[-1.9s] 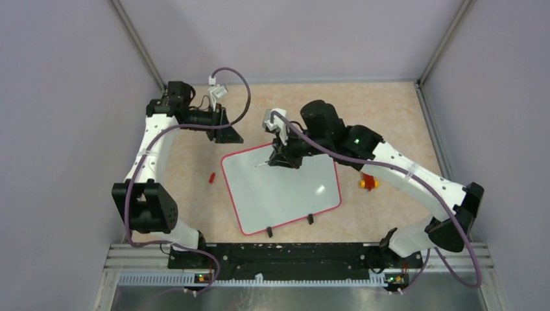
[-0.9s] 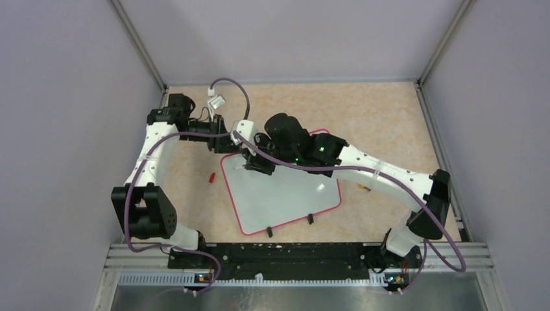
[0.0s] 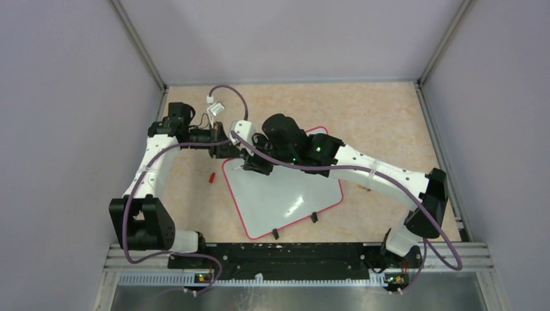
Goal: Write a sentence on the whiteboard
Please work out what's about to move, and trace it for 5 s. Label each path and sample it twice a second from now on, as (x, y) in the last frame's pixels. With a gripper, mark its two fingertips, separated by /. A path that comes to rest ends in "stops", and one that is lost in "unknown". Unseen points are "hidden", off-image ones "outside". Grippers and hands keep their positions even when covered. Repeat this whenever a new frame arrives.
white marker with red tip: (248, 166) (249, 164) (250, 163) (251, 161) (252, 160) (253, 159) (252, 161) (250, 167) (256, 166) stops
robot's right gripper: (244, 166)/(244, 164) (244, 165)/(245, 164) (246, 162)/(246, 160) (248, 160)/(249, 158) (251, 157)/(251, 156) (253, 156)/(253, 154) (254, 164)/(254, 162) (249, 171)/(250, 169) (256, 167)/(257, 165) stops

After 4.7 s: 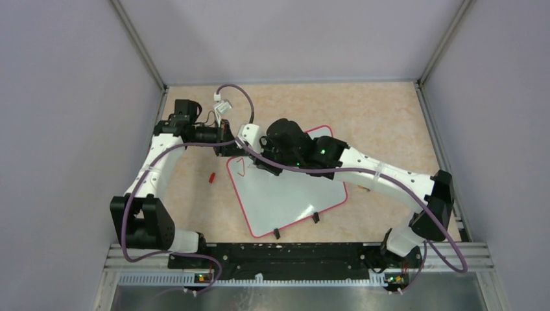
white marker with red tip: (258, 165) (258, 167) (259, 167) (262, 162) (262, 162) (268, 158) (266, 160) (267, 159) (268, 161) (271, 157) (268, 161)
robot's right gripper: (258, 163)/(259, 162) (258, 166)/(258, 164) (261, 166)/(261, 164) (261, 161)/(262, 159) (260, 162)/(261, 160) (265, 159)/(265, 157) (264, 160)/(264, 159) (264, 159)/(265, 158) (266, 162)/(266, 160) (267, 158)/(268, 156) (268, 154)/(269, 153)

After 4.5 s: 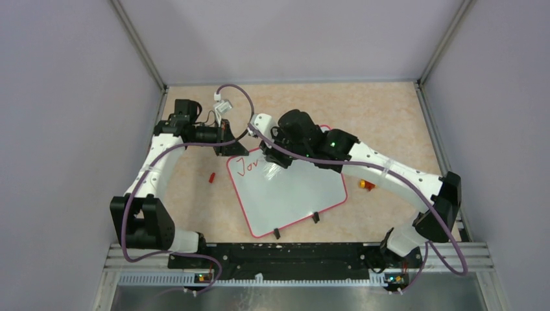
white marker with red tip: (271, 156) (268, 161) (265, 166) (264, 166) (275, 164) (279, 161) stops
robot's right gripper: (267, 156)/(268, 155) (268, 154)/(269, 153) (267, 165)/(268, 164) (261, 167)/(261, 166) (276, 162)/(277, 161) (278, 161)/(279, 159) (276, 160)/(276, 159) (274, 157)/(275, 156) (278, 153)/(279, 152) (277, 160)/(277, 159) (279, 159)/(279, 157)

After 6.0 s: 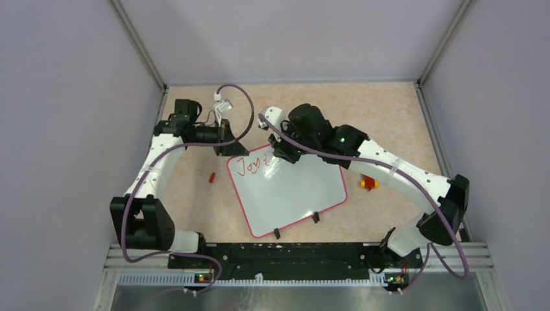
white marker with red tip: (276, 154) (277, 156) (279, 158) (280, 160) (281, 158) (285, 153) (288, 159) (285, 166) (278, 176) (271, 185) (265, 187)
robot's right gripper: (275, 152)/(276, 151) (280, 153)/(281, 151) (278, 154)/(279, 152) (279, 160)/(280, 159) (280, 155)/(281, 154) (284, 152)/(285, 150) (285, 159)/(286, 158) (284, 166)/(284, 164) (276, 181)/(276, 180) (270, 185)/(270, 184) (264, 188)/(265, 187)

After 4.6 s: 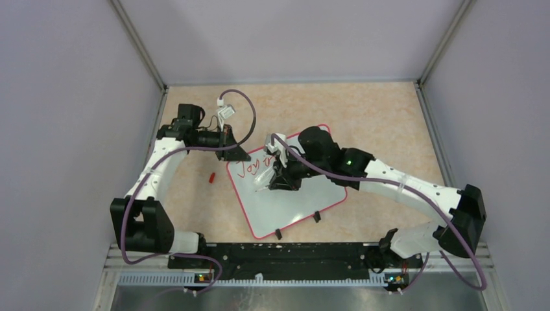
white marker with red tip: (270, 186) (264, 187) (259, 188) (258, 188) (256, 190) (258, 194) (260, 191) (260, 189) (262, 192) (265, 189) (263, 185)
robot's right gripper: (269, 185)/(269, 184) (263, 188)/(263, 186) (257, 188)/(258, 187) (255, 186)/(256, 184) (252, 190)/(253, 188) (255, 195)/(256, 193) (258, 188)/(258, 187) (258, 186)/(258, 184) (260, 191)/(260, 190) (265, 187)/(265, 185) (262, 183)/(262, 182)

